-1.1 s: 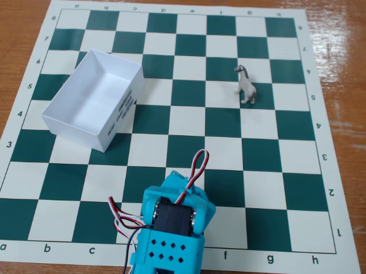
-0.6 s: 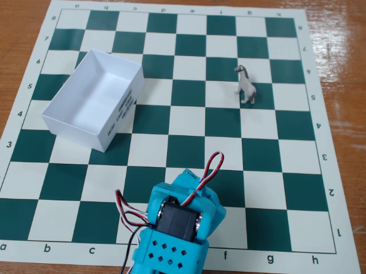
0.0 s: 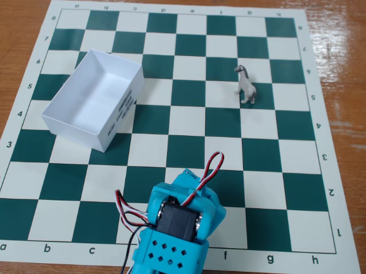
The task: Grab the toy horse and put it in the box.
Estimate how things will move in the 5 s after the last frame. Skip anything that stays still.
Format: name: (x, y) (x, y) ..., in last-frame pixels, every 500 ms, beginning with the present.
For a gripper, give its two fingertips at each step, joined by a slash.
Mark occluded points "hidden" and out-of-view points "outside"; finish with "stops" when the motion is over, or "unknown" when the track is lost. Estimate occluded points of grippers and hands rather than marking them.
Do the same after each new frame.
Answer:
gripper: outside outside (173, 273)/(173, 273) (209, 186)/(209, 187) (227, 154)/(223, 169) (239, 135)/(235, 152) (232, 150)/(228, 164) (233, 142)/(229, 155) (225, 151)/(223, 164) (226, 150)/(226, 152) (218, 148)/(218, 149)

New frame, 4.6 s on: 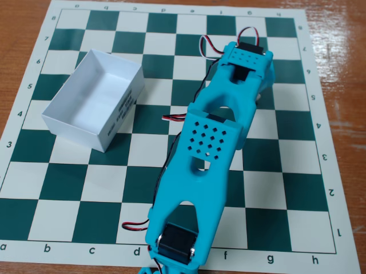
white toy horse: (248, 87) hidden hidden hidden hidden hidden hidden (110, 108) stops
gripper: (226, 150)/(226, 152) (213, 148)/(213, 149) (168, 144)/(168, 146) (106, 124)/(107, 126) (115, 140)/(116, 142) (131, 174)/(133, 185) (147, 184)/(147, 187) (169, 257)/(169, 257) outside outside outside

